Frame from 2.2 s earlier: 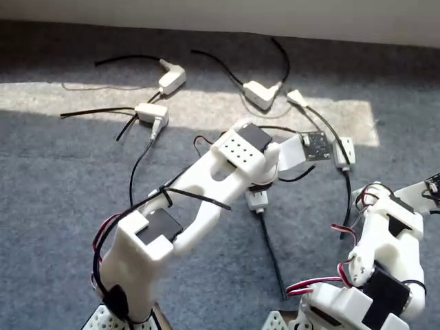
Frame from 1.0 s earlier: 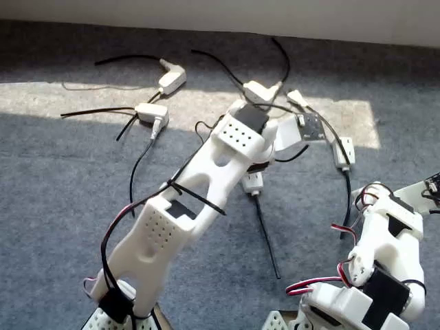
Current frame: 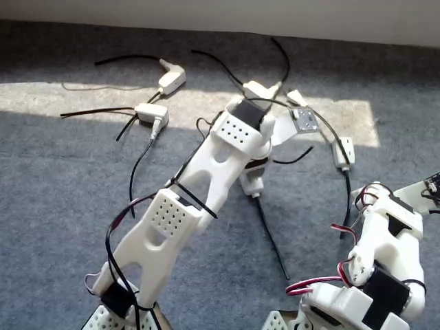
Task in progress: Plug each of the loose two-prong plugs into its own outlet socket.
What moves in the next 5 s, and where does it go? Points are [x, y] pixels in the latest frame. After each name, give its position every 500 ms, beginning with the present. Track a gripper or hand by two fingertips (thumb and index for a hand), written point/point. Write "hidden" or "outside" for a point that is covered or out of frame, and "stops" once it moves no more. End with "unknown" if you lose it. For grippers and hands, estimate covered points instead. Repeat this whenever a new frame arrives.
white outlet socket with black cord: [252, 182] [258, 180] [265, 179] [265, 179] [265, 179] [265, 179] [265, 179] [284, 116] [302, 54] [265, 47] [270, 47]
white two-prong plug with black cord: hidden hidden [280, 164] [280, 164] hidden hidden hidden hidden [309, 39] [276, 32] [278, 32]
white outlet socket with black cord: [344, 153] [344, 153] [344, 153] [344, 153] [344, 153] [344, 153] [344, 153] [347, 148] [350, 142] stops
white two-prong plug with black cord: [297, 99] hidden hidden [297, 99] [297, 99] [297, 99] [297, 99] hidden hidden [301, 85] [301, 85]
left gripper: [250, 160]/[256, 170] [281, 139]/[299, 145] [313, 118]/[342, 120] [274, 103]/[308, 117] [237, 117]/[269, 128] [200, 138]/[229, 143] [162, 159]/[188, 157] [166, 160]/[192, 159] [169, 161]/[195, 162] [177, 161]/[203, 165] [185, 163]/[206, 167]
right gripper: [360, 210]/[367, 208] [360, 209]/[366, 207] [359, 208]/[366, 206] [342, 194]/[350, 192] [316, 187]/[327, 185] [288, 181]/[302, 179] [260, 175]/[276, 173] [279, 114]/[293, 113] [298, 52]/[309, 54] [268, 49]/[278, 45] [274, 48]/[285, 33]
human hand: outside outside outside outside outside outside outside outside [315, 323]/[344, 287] [257, 303]/[302, 289] [253, 315]/[300, 285]

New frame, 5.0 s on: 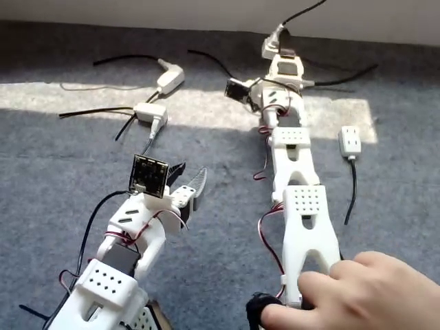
white outlet socket with black cord: [270, 47] [273, 53] [272, 59] [270, 65] [267, 68] [266, 67] stops
white two-prong plug with black cord: [278, 32] [283, 43] [275, 54] [259, 65] [248, 71] [247, 69] stops
left gripper: [185, 163]/[206, 167] [185, 163]/[206, 167] [185, 163]/[206, 167] [185, 163]/[206, 167] [185, 163]/[206, 167] [185, 162]/[206, 167] [185, 162]/[206, 167] [185, 162]/[206, 167] [185, 163]/[206, 168] [184, 163]/[205, 168] [174, 159]/[195, 162]
right gripper: [274, 48]/[285, 33] [280, 53]/[289, 36] [294, 52]/[307, 31] [315, 46]/[333, 21] [335, 55]/[357, 31] [353, 84]/[376, 73] [371, 114]/[395, 115] [342, 133]/[369, 134] [340, 139]/[361, 143] [331, 121]/[349, 128] [291, 103]/[309, 110]
human hand: [253, 315]/[300, 285] [252, 325]/[291, 297] outside outside outside outside outside outside outside outside outside

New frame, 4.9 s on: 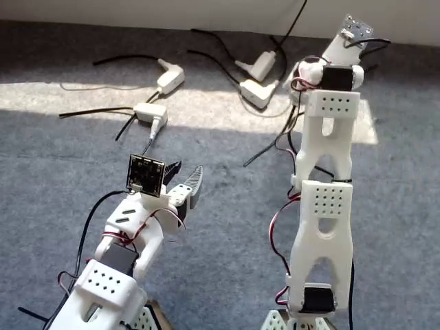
white outlet socket with black cord: hidden [296, 105] [270, 134] [227, 177] [226, 181] [226, 184] stops
left gripper: [181, 161]/[201, 166] [149, 149]/[170, 148] [60, 153]/[88, 147] [14, 184]/[41, 175] [30, 196]/[57, 188] [45, 208]/[72, 201] [69, 213]/[96, 209] [88, 212]/[115, 210] [91, 212]/[118, 210] stops
right gripper: [292, 103]/[310, 110] [287, 102]/[306, 109] [262, 131]/[280, 136] [219, 175]/[237, 181] [264, 178]/[282, 184] [310, 180]/[327, 187] [339, 182]/[354, 189] [339, 122]/[355, 127] [303, 64]/[324, 71] [303, 76]/[324, 77] [314, 89]/[334, 87]
human hand: outside outside outside outside outside outside outside [364, 323]/[363, 300] [315, 314]/[293, 311] [363, 315]/[308, 325] [406, 323]/[336, 326]

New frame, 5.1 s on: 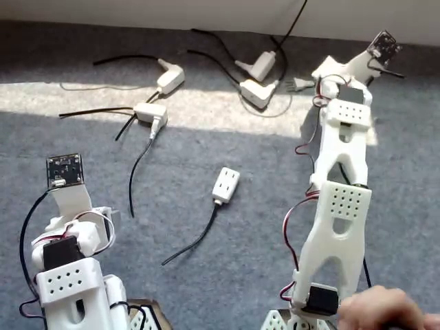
white two-prong plug with black cord: [301, 85] [301, 85] [301, 85] [301, 85] [299, 87] [298, 87] hidden [299, 94] hidden hidden [300, 143]
right gripper: [316, 91]/[335, 88] [310, 90]/[329, 88] [303, 89]/[323, 87] [297, 88]/[316, 87] [294, 92]/[312, 88] [296, 91]/[316, 87] [295, 86]/[311, 83] [303, 94]/[319, 90] [292, 98]/[307, 94] [296, 126]/[313, 125] [341, 118]/[360, 124]
human hand: [412, 324]/[341, 326] [387, 322]/[326, 325] [361, 320]/[312, 324] [335, 318]/[297, 323] outside [338, 323]/[333, 319] [344, 323]/[313, 328] outside [318, 326]/[280, 329] outside outside

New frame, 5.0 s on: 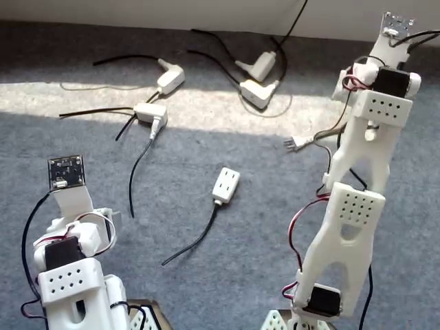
white two-prong plug with black cord: [300, 143] [300, 141] hidden hidden hidden hidden hidden [138, 192] stops
left gripper: [92, 213]/[120, 212] [92, 213]/[120, 212] [92, 213]/[120, 212] [92, 213]/[120, 212] [86, 215]/[113, 214] [55, 226]/[78, 220] [25, 237]/[42, 226] [12, 231]/[30, 215] [60, 191]/[96, 178] [93, 201]/[139, 192] [125, 198]/[169, 192]
right gripper: [341, 118]/[360, 124] [311, 131]/[327, 138] [298, 135]/[308, 141] [304, 133]/[311, 139] [276, 115]/[284, 120] [221, 131]/[230, 134] [166, 148]/[177, 148] [161, 140]/[177, 140] [313, 82]/[335, 86] [365, 90]/[386, 95] [366, 91]/[386, 96]

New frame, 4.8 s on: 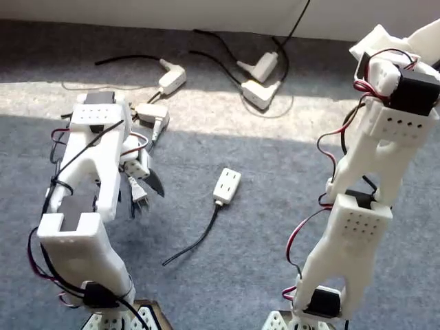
white two-prong plug with black cord: [138, 192] [138, 193] [131, 199] [125, 203] [125, 203] [124, 202] [124, 202] [123, 202] [119, 202] [111, 202] [105, 204]
left gripper: [120, 201]/[164, 197] [132, 193]/[176, 186] [131, 196]/[175, 190] [125, 199]/[169, 193] [117, 198]/[161, 191] [109, 197]/[153, 189] [106, 215]/[146, 205] [106, 213]/[141, 205] [103, 213]/[131, 208] [97, 212]/[122, 207] [96, 212]/[114, 209]
right gripper: [366, 91]/[386, 96] [366, 91]/[386, 96] [366, 91]/[386, 96] [365, 91]/[386, 96] [363, 90]/[384, 95] [362, 89]/[382, 95] [359, 92]/[380, 97] [354, 97]/[375, 102] [352, 99]/[373, 105] [357, 99]/[378, 104] [370, 98]/[391, 104]

